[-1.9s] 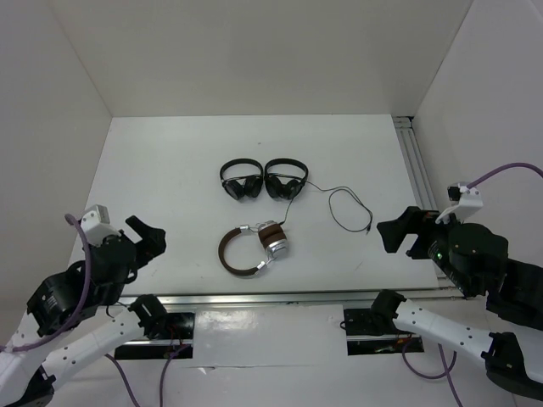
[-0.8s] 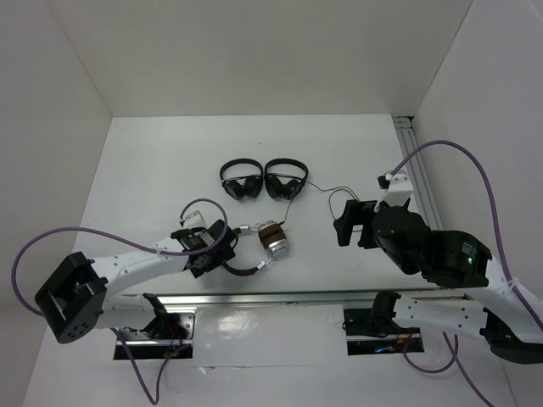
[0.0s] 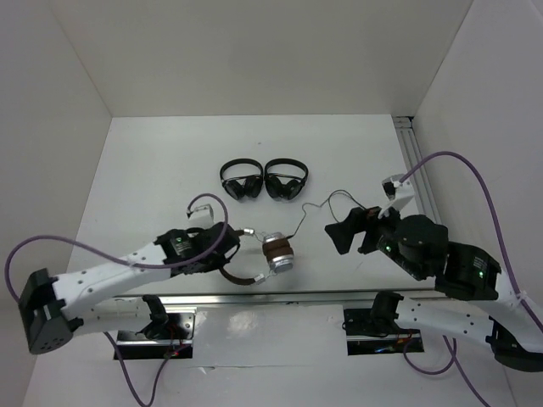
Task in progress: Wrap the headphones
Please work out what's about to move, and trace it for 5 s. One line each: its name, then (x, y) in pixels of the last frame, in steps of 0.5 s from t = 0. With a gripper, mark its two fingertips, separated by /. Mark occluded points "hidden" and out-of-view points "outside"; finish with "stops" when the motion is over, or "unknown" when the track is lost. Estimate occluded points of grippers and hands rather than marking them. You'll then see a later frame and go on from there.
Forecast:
brown and silver headphones with cable: (256, 256) (232, 207) (196, 191) (190, 192) (195, 194) (202, 197) (223, 213) (263, 274) (267, 291) (261, 281) (252, 282)
robot's left gripper: (220, 259)/(220, 259) (186, 202)/(186, 202) (147, 186)/(147, 186) (143, 187)/(143, 187) (149, 188)/(149, 188) (154, 189)/(154, 189) (178, 201)/(178, 201) (249, 237)/(249, 237) (255, 250)/(255, 250) (247, 236)/(247, 236) (238, 238)/(238, 238)
robot's right gripper: (326, 226)/(355, 218) (304, 224)/(330, 208) (291, 215)/(316, 203) (277, 234)/(295, 216) (266, 235)/(279, 220) (275, 222)/(275, 222) (300, 196)/(300, 196) (300, 217)/(300, 217) (287, 236)/(287, 236) (286, 243)/(286, 243) (281, 250)/(281, 250)

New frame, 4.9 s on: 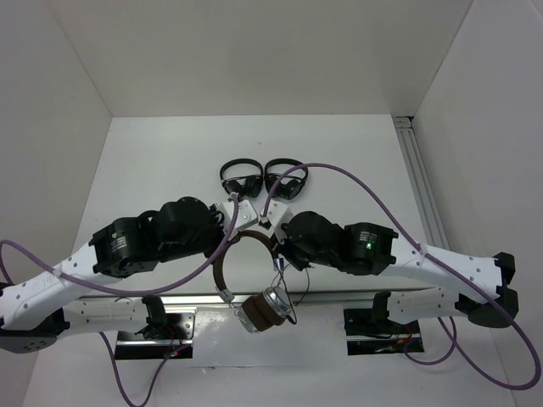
brown and silver headphones with cable: (253, 282) (250, 281) (255, 269) (260, 252) (257, 234) (237, 209) (209, 176) (215, 168) (224, 195) (243, 235) (254, 247)
robot's left gripper: (240, 238)/(240, 238) (238, 233)/(238, 233) (232, 230)/(232, 230) (232, 220)/(232, 220) (222, 202)/(222, 202) (198, 196)/(198, 196) (164, 187)/(164, 187) (168, 170)/(168, 170) (179, 193)/(179, 193) (210, 228)/(210, 228) (221, 233)/(221, 233)
robot's right gripper: (281, 251)/(281, 251) (275, 246)/(276, 245) (259, 241)/(269, 227) (257, 238)/(267, 223) (255, 240)/(261, 234) (252, 241)/(252, 241) (234, 269)/(234, 269) (236, 277)/(236, 277) (238, 261)/(238, 261) (266, 224)/(267, 224) (283, 195)/(285, 194)

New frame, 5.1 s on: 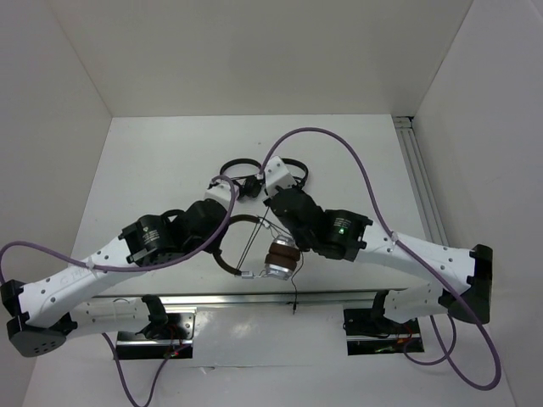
brown and silver headphones with cable: (256, 248) (252, 258) (250, 254) (255, 233) (258, 217) (257, 188) (240, 177) (216, 163) (211, 179) (235, 216) (255, 274)
robot's left gripper: (221, 235)/(221, 235) (216, 241)/(216, 241) (214, 234)/(214, 234) (217, 218)/(217, 218) (216, 203)/(216, 203) (215, 182)/(215, 182) (196, 182)/(196, 182) (175, 175)/(175, 175) (165, 187)/(165, 187) (195, 207)/(195, 207) (233, 247)/(233, 247)
robot's right gripper: (284, 191)/(286, 189) (297, 176)/(297, 176) (281, 182)/(281, 182) (257, 202)/(257, 202) (239, 210)/(239, 210) (241, 230)/(241, 230) (240, 246)/(240, 246) (230, 283)/(230, 283) (233, 295)/(233, 295) (236, 278)/(236, 278) (266, 256)/(266, 256)

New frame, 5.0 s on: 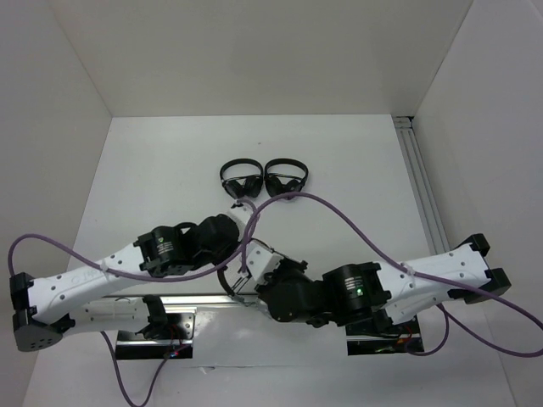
brown and silver headphones with cable: (256, 277) (260, 298) (253, 291) (250, 276) (245, 267) (238, 249) (233, 248) (235, 242) stops
robot's left gripper: (232, 248)/(232, 248) (241, 264)/(241, 264) (230, 253)/(230, 253) (223, 240)/(223, 240) (215, 237)/(215, 237) (200, 229)/(200, 229) (197, 240)/(197, 240) (203, 244)/(203, 244) (207, 242)/(207, 242) (205, 251)/(205, 251) (203, 246)/(203, 246)
robot's right gripper: (268, 254)/(268, 254) (292, 239)/(292, 239) (284, 233)/(284, 232) (264, 237)/(266, 234) (258, 244)/(266, 234) (275, 244)/(296, 231) (316, 223)/(345, 229) (330, 222)/(359, 230) (328, 226)/(358, 232) (326, 227)/(355, 233) (322, 230)/(351, 234)

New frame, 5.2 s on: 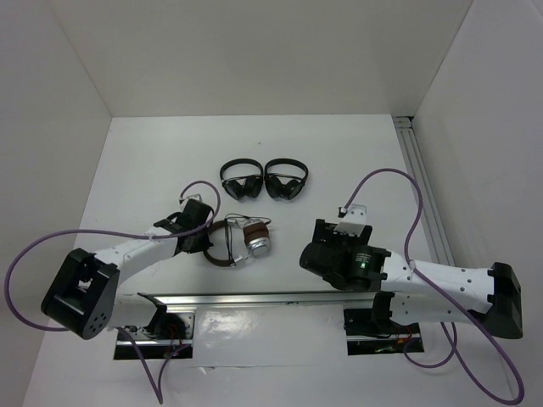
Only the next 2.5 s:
robot's left gripper: (205, 245)/(205, 245) (201, 241)/(208, 240) (194, 230)/(219, 222) (167, 221)/(195, 213) (143, 245)/(172, 241) (139, 250)/(167, 247)
robot's right gripper: (321, 231)/(351, 234) (320, 232)/(349, 235) (315, 231)/(346, 233) (314, 219)/(347, 219) (358, 223)/(389, 221) (359, 225)/(390, 223)

